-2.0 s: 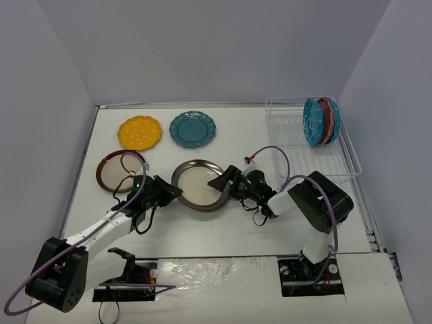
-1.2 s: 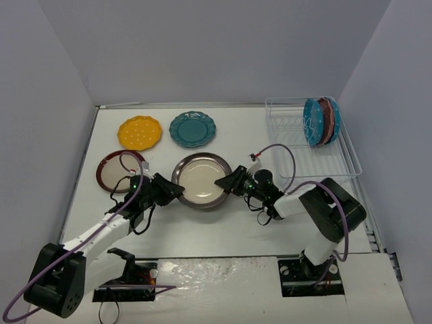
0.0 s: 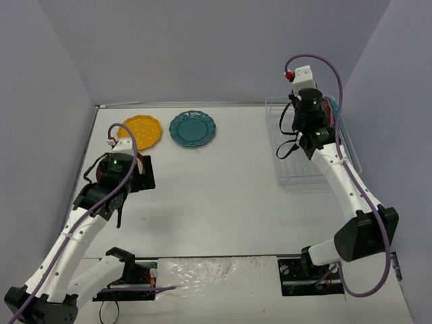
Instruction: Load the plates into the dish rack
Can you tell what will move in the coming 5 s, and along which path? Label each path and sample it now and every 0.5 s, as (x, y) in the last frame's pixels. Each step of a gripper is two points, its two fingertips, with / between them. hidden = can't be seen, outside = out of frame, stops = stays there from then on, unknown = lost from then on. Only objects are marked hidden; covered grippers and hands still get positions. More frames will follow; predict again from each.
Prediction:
cream plate with red rim: (121, 171) (121, 171) (121, 171) (121, 171) (121, 171) (121, 171) (121, 171) (121, 171) (122, 171) (139, 177) (181, 189)
robot's left gripper: (122, 181)/(150, 178) (119, 184)/(147, 181) (118, 184)/(145, 181) (117, 184)/(145, 181) (116, 186)/(144, 181) (116, 204)/(134, 185) (114, 203)/(120, 180) (114, 196)/(118, 178) (118, 193)/(118, 191) (132, 199)/(133, 197) (164, 206)/(165, 204)
robot's right gripper: (310, 101)/(315, 100) (314, 106)/(318, 105) (312, 110)/(315, 109) (303, 113)/(317, 111) (307, 86)/(339, 87) (285, 128)/(309, 131) (272, 147)/(293, 147) (271, 151)/(292, 151) (270, 151)/(290, 152) (257, 156)/(274, 157) (225, 178)/(240, 179)

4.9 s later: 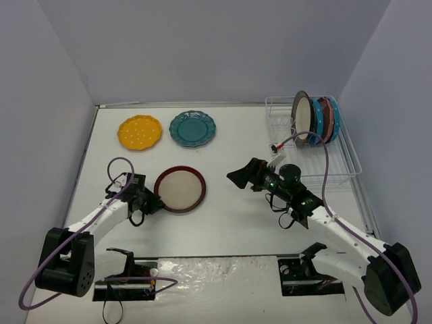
cream plate with red rim: (180, 189) (193, 191) (193, 190) (194, 188) (196, 187) (207, 176) (229, 149) (253, 124) (292, 107) (289, 115) (288, 122)
robot's left gripper: (162, 206)/(163, 205) (174, 203)/(175, 202) (176, 203)/(177, 201) (178, 202)/(178, 200) (181, 201)/(182, 200) (182, 211)/(183, 209) (174, 204)/(188, 189) (130, 172)/(156, 165) (120, 178)/(147, 175) stops
robot's right gripper: (228, 175)/(243, 176) (211, 189)/(227, 193) (206, 187)/(219, 193) (204, 186)/(214, 193) (205, 189)/(211, 194) (209, 192)/(211, 193) (224, 178)/(228, 178) (266, 117)/(272, 116) (300, 103)/(305, 102) (295, 112)/(300, 111) (294, 120)/(298, 119)

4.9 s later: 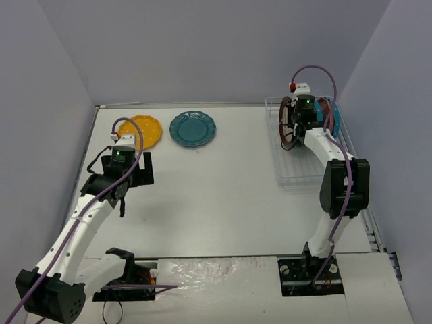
teal scalloped plate: (192, 129) (192, 129) (192, 129) (192, 129) (192, 129) (193, 129) (195, 135) (195, 166) (191, 182) (192, 184) (195, 185)
robot's left gripper: (120, 177)/(148, 175) (121, 178)/(148, 175) (137, 175)/(161, 167) (168, 158)/(184, 143) (177, 149)/(189, 134) (181, 144)/(185, 138) (182, 151)/(183, 149) (177, 185)/(179, 183) (173, 188)/(174, 187) (175, 192)/(176, 190) (179, 193)/(179, 191)
robot's right gripper: (293, 119)/(298, 119) (293, 105)/(311, 105) (305, 100)/(335, 102) (290, 132)/(314, 136) (282, 136)/(305, 138) (279, 141)/(302, 142) (263, 150)/(283, 151) (226, 182)/(243, 184) (215, 187)/(229, 194) (203, 186)/(213, 195) (200, 183)/(208, 193)

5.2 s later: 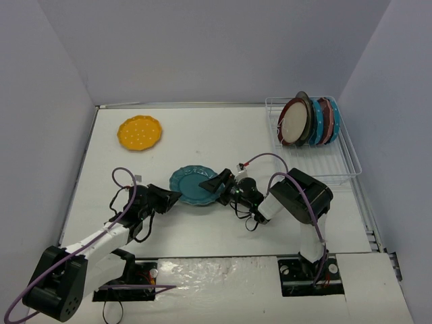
teal scalloped plate: (196, 185) (197, 187) (207, 178) (243, 142) (283, 109) (284, 115) (281, 122) (285, 123) stops
robot's left gripper: (180, 194)/(180, 193) (179, 203)/(180, 202) (173, 213)/(182, 199) (145, 187)/(166, 175) (119, 185)/(145, 177) (116, 189)/(142, 181) (117, 191)/(142, 182) (116, 191)/(138, 179) (122, 181)/(137, 163) (119, 154)/(132, 138) (120, 157)/(131, 144)
robot's right gripper: (200, 185)/(207, 194) (206, 194)/(209, 196) (215, 177)/(218, 177) (253, 130)/(257, 130) (293, 101)/(297, 100) (291, 109)/(295, 108) (286, 116)/(291, 115) (290, 98)/(318, 98) (297, 118)/(324, 121) (280, 139)/(302, 140) (278, 142)/(299, 144)

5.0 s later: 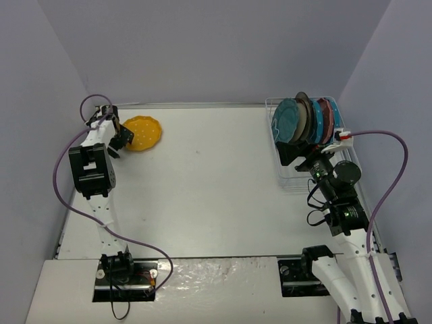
yellow polka-dot plate: (140, 132) (140, 132) (165, 153) (192, 180) (193, 179) (195, 180) (197, 181) (198, 182) (199, 183) (208, 181) (230, 162)
robot's left gripper: (120, 157)/(130, 145) (124, 148)/(126, 146) (137, 159)/(138, 158) (170, 190)/(171, 189) (172, 188)/(173, 186) (176, 190)/(177, 189) (179, 194)/(180, 192) (183, 199)/(184, 198) (186, 201)/(187, 200) (180, 209)/(196, 195) (139, 176)/(164, 167)
robot's right gripper: (278, 142)/(299, 144) (278, 145)/(299, 147) (268, 150)/(287, 152) (221, 186)/(238, 187) (211, 191)/(226, 196) (203, 189)/(215, 196) (203, 185)/(213, 192) (208, 186)/(213, 191) (213, 188)/(215, 190) (222, 183)/(226, 184) (243, 161)/(248, 160)

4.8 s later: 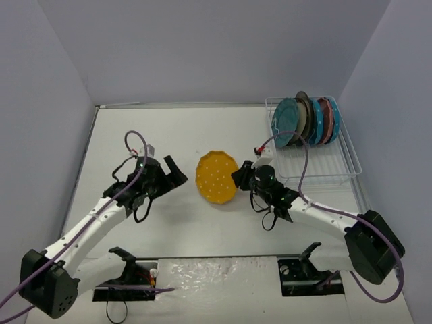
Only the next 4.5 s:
yellow polka-dot plate: (217, 177) (245, 144) hidden hidden hidden hidden hidden (278, 119) stops
robot's left gripper: (166, 189)/(186, 178) (111, 179)/(141, 174) (107, 186)/(137, 184) (102, 187)/(132, 184) stops
robot's right gripper: (233, 174)/(237, 174) (260, 140)/(265, 139) (290, 96)/(295, 95) (284, 98)/(289, 97) (280, 103)/(284, 102) (279, 109)/(283, 108) (278, 112)/(284, 111) (268, 116)/(288, 112) (268, 112)/(293, 109) (270, 112)/(296, 109)

